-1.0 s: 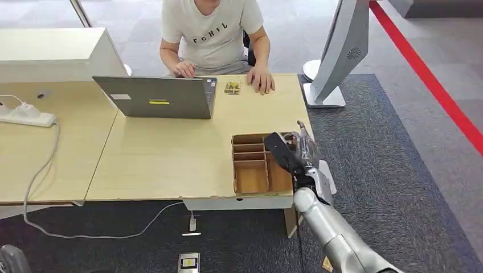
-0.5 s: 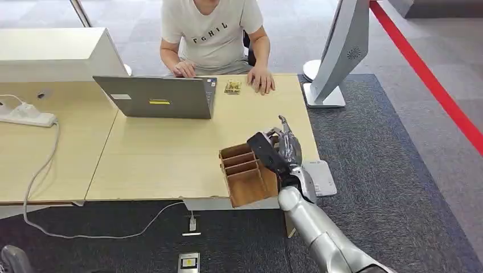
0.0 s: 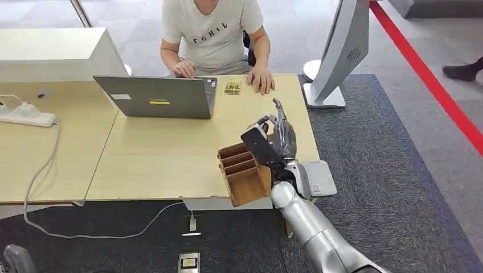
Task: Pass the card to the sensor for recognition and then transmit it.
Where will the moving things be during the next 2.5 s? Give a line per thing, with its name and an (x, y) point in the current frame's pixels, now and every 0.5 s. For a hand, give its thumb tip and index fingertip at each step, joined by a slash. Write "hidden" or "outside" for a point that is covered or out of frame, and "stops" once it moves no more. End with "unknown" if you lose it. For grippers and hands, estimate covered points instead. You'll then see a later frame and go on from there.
small pale card: (257, 128) (239, 111) (207, 92) hidden hidden hidden
right robot hand: (264, 127)/(258, 122) (254, 108)/(243, 106) (216, 91)/(207, 90) (201, 97)/(196, 93) (196, 92)/(198, 66) (201, 86)/(205, 60)
left robot hand: outside (20, 247)/(1, 256) (32, 249)/(10, 259) (52, 249)/(25, 258) (62, 251)/(35, 261) (67, 253)/(41, 264)
human hand on the right: (249, 83)/(257, 92) (249, 78)/(256, 88) (232, 53)/(235, 65) (220, 61)/(224, 77) (198, 67)/(198, 84) (198, 76)/(207, 84)

